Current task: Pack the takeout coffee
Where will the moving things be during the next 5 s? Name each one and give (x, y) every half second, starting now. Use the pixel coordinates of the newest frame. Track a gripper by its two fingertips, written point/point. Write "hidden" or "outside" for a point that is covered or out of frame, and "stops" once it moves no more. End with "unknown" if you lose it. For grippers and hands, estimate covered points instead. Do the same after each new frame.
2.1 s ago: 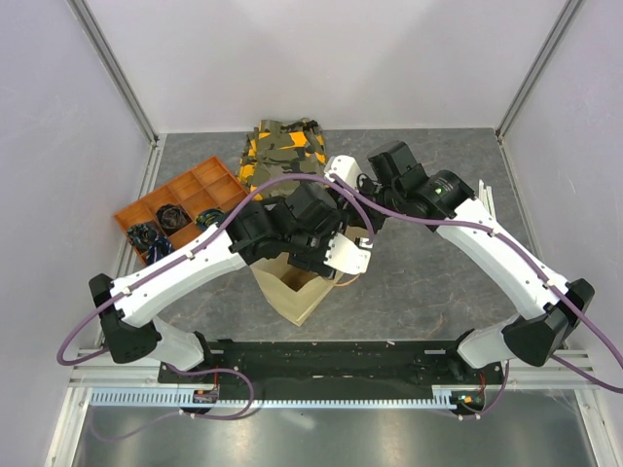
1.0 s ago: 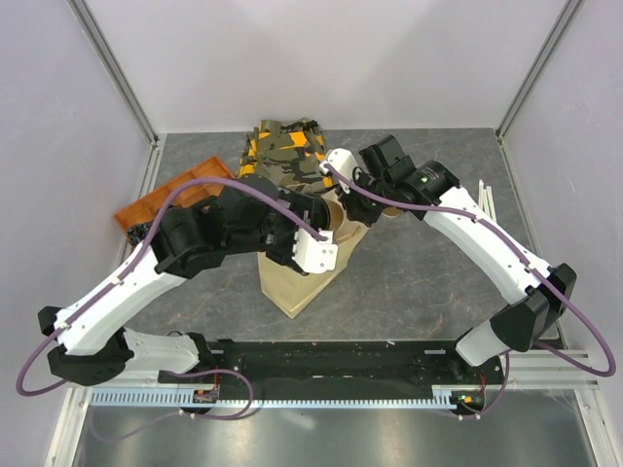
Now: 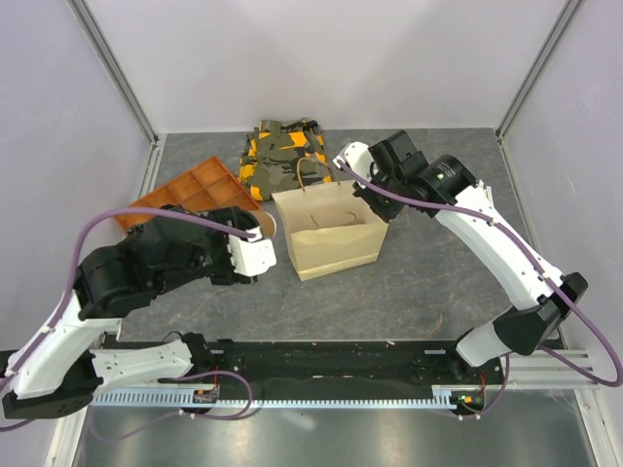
tan paper bag with handles: (331, 229) (346, 241) (350, 239) stops
brown coffee cup with black lid: (252, 228) hidden (249, 264) stops
robot's left gripper: (238, 216)/(249, 254) (224, 232)/(236, 264) (240, 241)/(253, 267) (244, 246)/(258, 271) (244, 243)/(258, 268) (241, 239)/(258, 265) (238, 240)/(258, 264) stops
robot's right gripper: (375, 210)/(375, 210) (393, 214)/(393, 214) stops

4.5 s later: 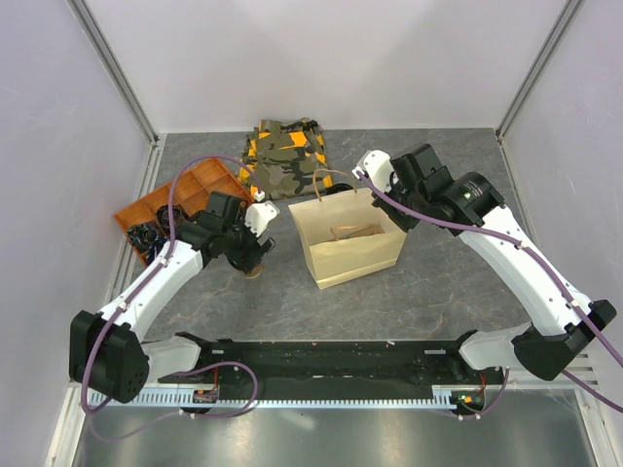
tan paper bag with handles: (349, 236) (349, 236) (349, 236) (348, 237) (347, 237) (347, 237) (347, 237) (347, 237) (346, 238) (342, 239) (335, 246)
brown coffee cup with black lid: (250, 260) (250, 260) (250, 260) (250, 260) (251, 260) (251, 260) (252, 258) (253, 258) (253, 258) (248, 255) (247, 207)
brown cardboard cup carrier: (349, 241) (349, 241) (349, 241) (349, 241) (349, 242) (349, 242) (349, 242) (349, 242) (348, 242) (343, 244) (332, 250)
robot's left gripper: (237, 239)/(258, 262) (235, 240)/(256, 263) (238, 242)/(257, 263) (238, 242)/(257, 262) (239, 241)/(257, 260) (240, 242)/(255, 258) (240, 240)/(257, 257) (241, 238)/(258, 257) (243, 239)/(259, 256) (236, 237)/(253, 255) (226, 186)/(249, 204)
robot's right gripper: (393, 215)/(393, 215) (392, 216)/(392, 216) (392, 216)/(392, 216) (392, 216)/(392, 216) (391, 216)/(391, 216) (391, 216)/(391, 216) (391, 217)/(391, 217) (391, 217)/(391, 217) (390, 217)/(390, 217) (386, 216)/(386, 216) (373, 207)/(373, 207)

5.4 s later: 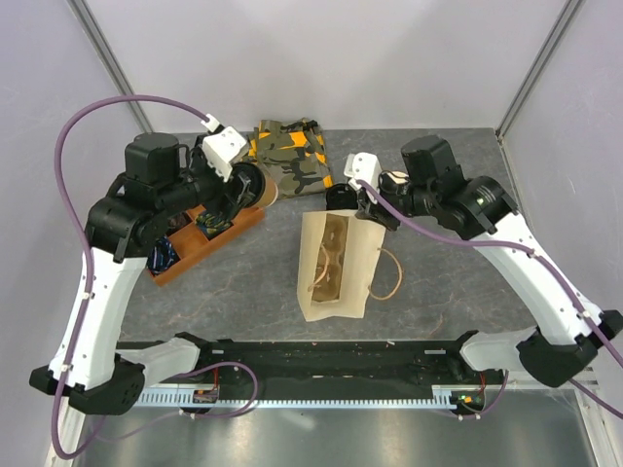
tan paper bag with handles: (340, 265) (332, 260) (326, 267) (319, 277) (317, 283) (309, 291) (311, 292) (312, 291) (313, 290) (312, 286) (312, 283)
brown coffee cup with black lid: (253, 186) (270, 183) (304, 214) (306, 216) (308, 236) hidden hidden hidden hidden hidden hidden
brown cardboard cup carrier: (330, 259) (319, 258) (317, 270) (314, 281) (313, 289) (309, 291) (314, 292) (315, 291) (314, 296) (314, 293) (314, 287)
robot's left gripper: (232, 171)/(254, 194) (249, 163)/(263, 200) (291, 196)/(292, 236) (290, 185)/(291, 227) (321, 237)/(312, 275) (313, 257)/(305, 289) (326, 248)/(319, 282) (336, 237)/(329, 272) (322, 257)/(314, 289) stops
robot's right gripper: (357, 214)/(357, 214) (343, 213)/(343, 213) (337, 214)/(337, 214) (332, 223)/(332, 223) (334, 230)/(334, 230) (339, 237)/(339, 237) (343, 241)/(343, 241) (341, 232)/(341, 232) (344, 237)/(344, 237) (335, 241)/(337, 232) (339, 232)/(357, 201)

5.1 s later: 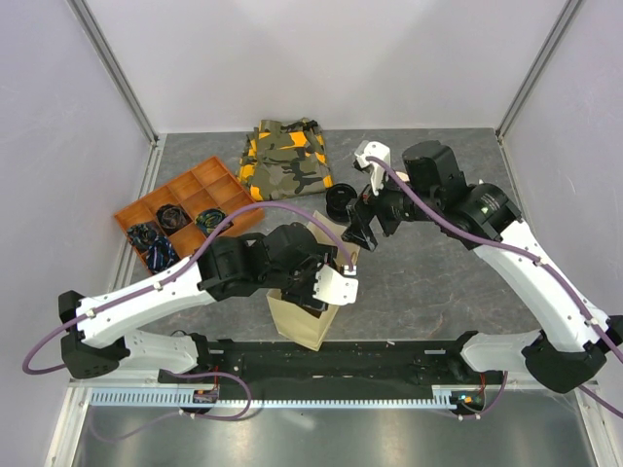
tan paper bag with handles: (312, 282) (312, 282) (315, 282) (319, 282) (320, 282) (319, 281) (325, 279) (324, 281) (331, 280) (336, 278) (337, 278)
brown cardboard cup carrier: (314, 286) (314, 286) (316, 286) (320, 287) (322, 286) (322, 285) (327, 283) (327, 283) (332, 282) stops
robot's left gripper: (321, 258)/(316, 289) (319, 259)/(316, 290) (322, 256)/(319, 287) (324, 257)/(319, 287) (330, 251)/(327, 281) (333, 250)/(334, 279) (334, 254)/(335, 282) (329, 260)/(334, 287) (333, 258)/(341, 284) (339, 258)/(347, 283) (340, 259)/(348, 284)
robot's right gripper: (343, 236)/(362, 208) (354, 267)/(369, 249) (363, 268)/(363, 268) (365, 265)/(365, 265) (366, 266)/(366, 266) (371, 268)/(371, 268) (378, 270)/(378, 270) (381, 269)/(381, 269) (386, 268)/(386, 268) (390, 270)/(390, 270) (390, 270)/(390, 270)

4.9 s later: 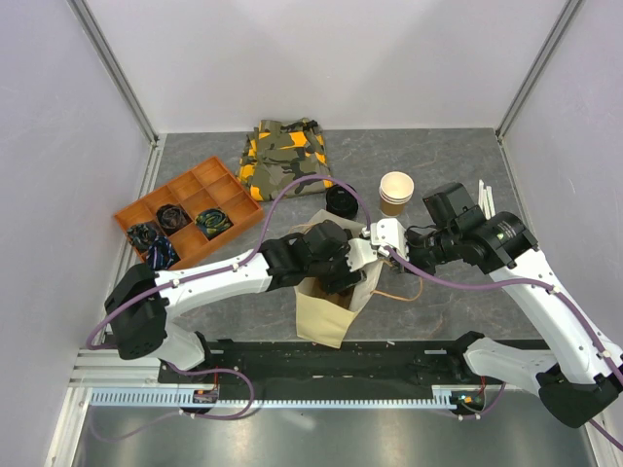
robot's left gripper: (340, 259)/(348, 284) (341, 257)/(349, 282) (338, 256)/(350, 287) (335, 257)/(346, 289) (332, 256)/(344, 288) (333, 252)/(345, 284) (336, 248)/(348, 282) (342, 241)/(354, 276) (341, 245)/(352, 281) (349, 236)/(359, 276) (365, 242)/(369, 284)

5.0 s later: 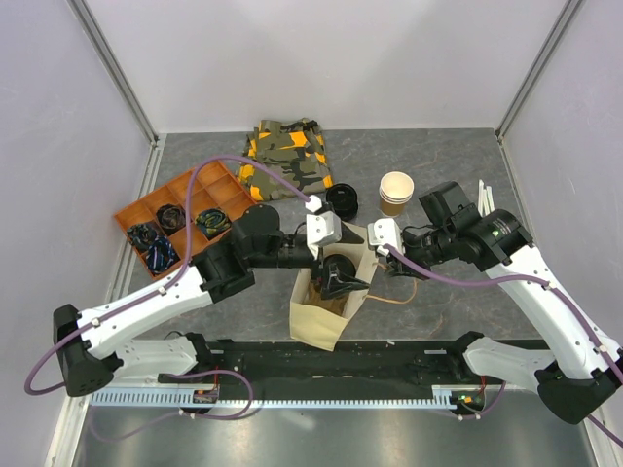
robot's left gripper: (365, 242)/(369, 284) (365, 200)/(376, 241) (357, 184)/(372, 225) (313, 146)/(340, 179) (259, 147)/(291, 164) (257, 178)/(281, 189) (267, 202)/(283, 212) (274, 220)/(287, 232) (282, 222)/(294, 232) (290, 227)/(300, 238) (290, 226)/(301, 237)
robot's right gripper: (384, 274)/(384, 274) (383, 273)/(383, 264) (379, 273)/(380, 243) (360, 248)/(369, 209) (365, 187)/(394, 162) (371, 171)/(392, 149) (343, 201)/(343, 195) (330, 250)/(330, 250) (329, 255)/(329, 255) stops

